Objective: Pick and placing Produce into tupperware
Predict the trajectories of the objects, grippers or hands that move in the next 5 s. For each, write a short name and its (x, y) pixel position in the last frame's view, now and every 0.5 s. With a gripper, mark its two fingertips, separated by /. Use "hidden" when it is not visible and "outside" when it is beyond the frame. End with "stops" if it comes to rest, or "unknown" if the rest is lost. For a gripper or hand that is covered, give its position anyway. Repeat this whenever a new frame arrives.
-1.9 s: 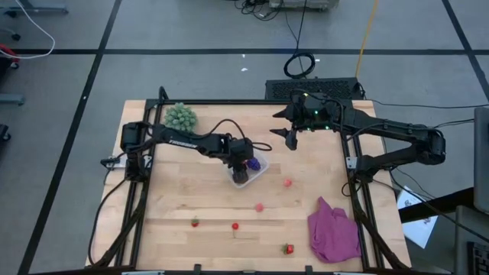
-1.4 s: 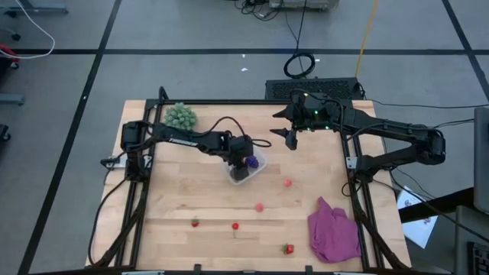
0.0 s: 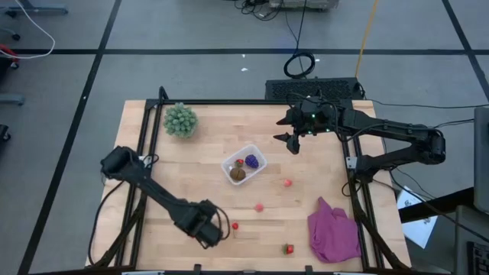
robot's left gripper: (192, 221)/(201, 231) (189, 220)/(198, 230) (191, 219)/(199, 228) (191, 219)/(199, 228) (193, 221)/(197, 226) (199, 217)/(202, 221) (205, 198)/(208, 203) (216, 166)/(219, 171) (240, 153)/(241, 158) (244, 159)/(245, 164) (246, 164)/(247, 168)
robot's right gripper: (274, 136)/(277, 124) (273, 137)/(276, 125) (273, 137)/(276, 125) (273, 136)/(276, 124) (273, 136)/(276, 124) (273, 136)/(276, 124) (272, 135)/(275, 123) (272, 133)/(275, 120) (279, 114)/(284, 103) (285, 103)/(292, 92) (285, 102)/(292, 92)

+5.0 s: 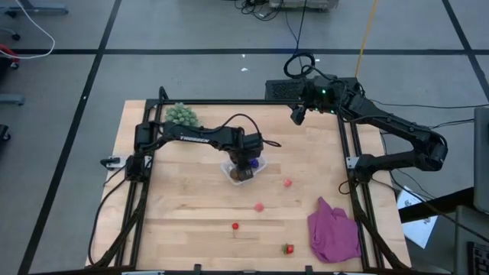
robot's left gripper: (246, 164)/(247, 168) (245, 163)/(247, 169) (245, 159)/(247, 168) (235, 176)/(236, 186) (214, 160)/(216, 172) (198, 155)/(201, 166) stops
robot's right gripper: (285, 102)/(292, 92) (285, 103)/(292, 92) (287, 108)/(294, 97) (291, 145)/(294, 135) (280, 177)/(277, 165) (296, 166)/(297, 151) (296, 186)/(296, 172) (288, 183)/(289, 170) (288, 188)/(289, 176) stops

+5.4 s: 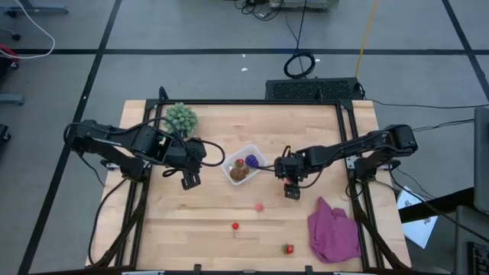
small pink fruit: (287, 183) (287, 183) hidden hidden (264, 176) (258, 174) (251, 171) stops
robot's left gripper: (198, 155)/(202, 166) (199, 156)/(202, 167) (199, 156)/(202, 167) (199, 156)/(202, 167) (199, 156)/(202, 167) (200, 155)/(202, 167) (200, 155)/(202, 167) (200, 155)/(203, 167) (210, 166)/(212, 177) (227, 212)/(228, 223) (233, 225)/(233, 235)
robot's right gripper: (285, 188)/(286, 177) (285, 189)/(287, 178) (286, 190)/(288, 179) (287, 186)/(287, 181) (270, 183)/(270, 178) (248, 168)/(248, 163) (249, 173)/(249, 167) (247, 173)/(247, 165) (249, 159)/(248, 149) (273, 141)/(274, 131) (266, 149)/(268, 138)

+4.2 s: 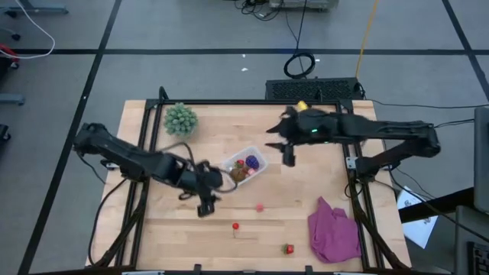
robot's left gripper: (220, 189)/(221, 200) (229, 225)/(229, 236) (234, 220)/(234, 231) (235, 218)/(236, 228) (235, 220)/(235, 231) (236, 220)/(236, 231) (236, 221)/(237, 231) (236, 224)/(236, 229) (237, 223)/(237, 229) (238, 190)/(237, 196) (246, 155)/(246, 161)

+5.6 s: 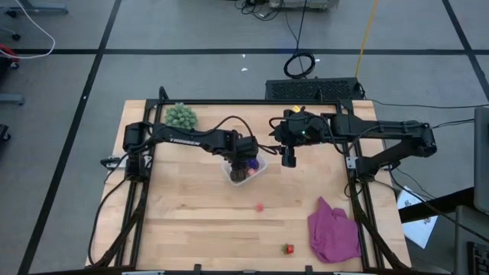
robot's left gripper: (243, 159)/(244, 165) (244, 156)/(245, 166) (217, 133)/(220, 145) (190, 133)/(195, 146) (188, 136)/(191, 149) stops
robot's right gripper: (269, 147)/(270, 136) (269, 147)/(270, 136) (269, 176)/(268, 166) (263, 211)/(260, 201) (261, 207)/(259, 197) (261, 208)/(260, 196) (260, 211)/(259, 198) (260, 215)/(259, 202) (260, 214)/(259, 202) (259, 212)/(259, 205) (254, 212)/(254, 206)

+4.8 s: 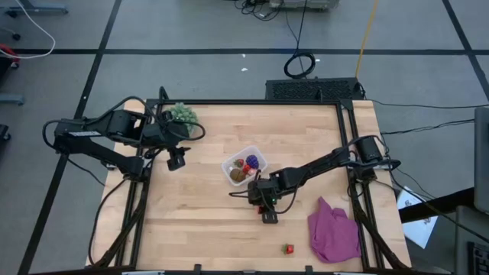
small pink fruit: (260, 209) (246, 200) hidden hidden hidden hidden (256, 168) stops
robot's left gripper: (187, 135)/(191, 148) (187, 135)/(191, 148) (187, 135)/(191, 149) (187, 133)/(191, 146) (187, 133)/(191, 146) (187, 133)/(191, 146) (190, 137)/(195, 149) (233, 181)/(232, 195) (263, 232)/(258, 246) (281, 251)/(274, 266) (283, 243)/(278, 257)
robot's right gripper: (258, 213)/(258, 207) (245, 204)/(244, 198) (242, 166)/(242, 160) (251, 160)/(251, 154) (250, 160)/(250, 152) (248, 163)/(248, 155) (258, 154)/(258, 146) (297, 154)/(300, 146) (305, 150)/(308, 143) (299, 150)/(302, 143) (300, 144)/(303, 136)

